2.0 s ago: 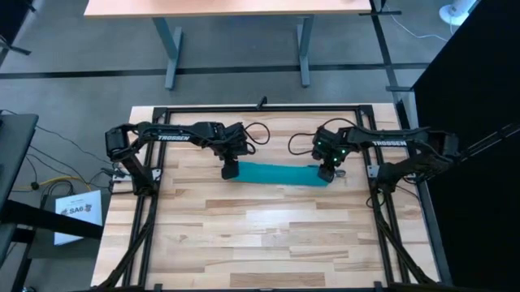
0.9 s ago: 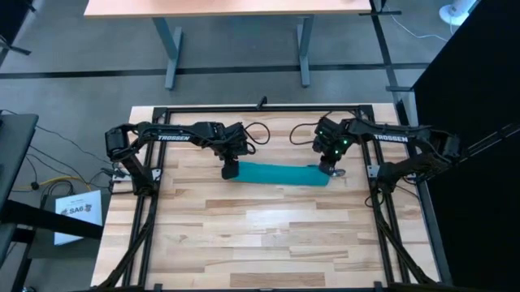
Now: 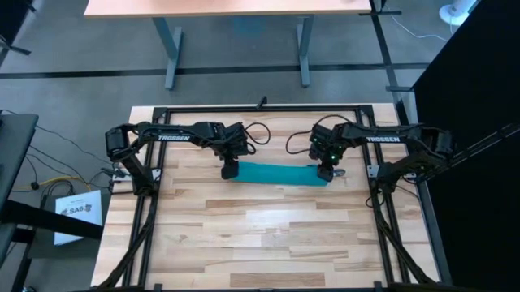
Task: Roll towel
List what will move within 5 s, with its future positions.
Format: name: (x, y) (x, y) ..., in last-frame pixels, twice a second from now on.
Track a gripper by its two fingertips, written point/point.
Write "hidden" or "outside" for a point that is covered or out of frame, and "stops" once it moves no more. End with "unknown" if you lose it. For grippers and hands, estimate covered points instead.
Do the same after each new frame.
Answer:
teal towel: (276, 174) (276, 173) (278, 171) (278, 171) (279, 170) (277, 170) (278, 170) (273, 169) (267, 168) stops
metal spoon: (312, 174) (312, 172) (314, 167) (314, 166) (314, 165) hidden (313, 165) (307, 166) (301, 166) stops
left gripper: (235, 174)/(236, 165) (235, 174)/(236, 165) (234, 174)/(235, 165) (233, 175)/(234, 165) (232, 176)/(234, 165) (232, 178)/(233, 165) (239, 180)/(240, 170) (234, 177)/(236, 167) (230, 174)/(231, 165) (229, 166)/(229, 163) (206, 165)/(206, 163)
right gripper: (321, 175)/(319, 167) (322, 173)/(320, 166) (323, 166)/(321, 161) (325, 164)/(323, 158) (328, 161)/(326, 156) (323, 172)/(321, 161) (319, 173)/(318, 163) (313, 172)/(312, 163) (307, 171)/(306, 162) (298, 161)/(298, 158) (331, 148)/(331, 146)

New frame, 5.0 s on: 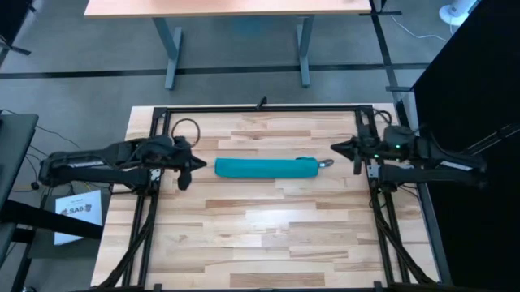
left gripper: (206, 165)/(206, 163) (212, 180)/(212, 178) (211, 183)/(211, 181) (207, 183)/(207, 181) (205, 182)/(205, 180) (202, 181)/(202, 179) (201, 180)/(201, 178) (201, 181)/(201, 179) (203, 182)/(203, 180) (204, 180)/(204, 178) (204, 177)/(204, 176)
right gripper: (331, 148)/(331, 146) (345, 149)/(345, 147) (341, 156)/(341, 155) (336, 159)/(336, 157) (333, 157)/(333, 155) (331, 156)/(331, 154) (327, 161)/(327, 159) (325, 167)/(325, 165) stops

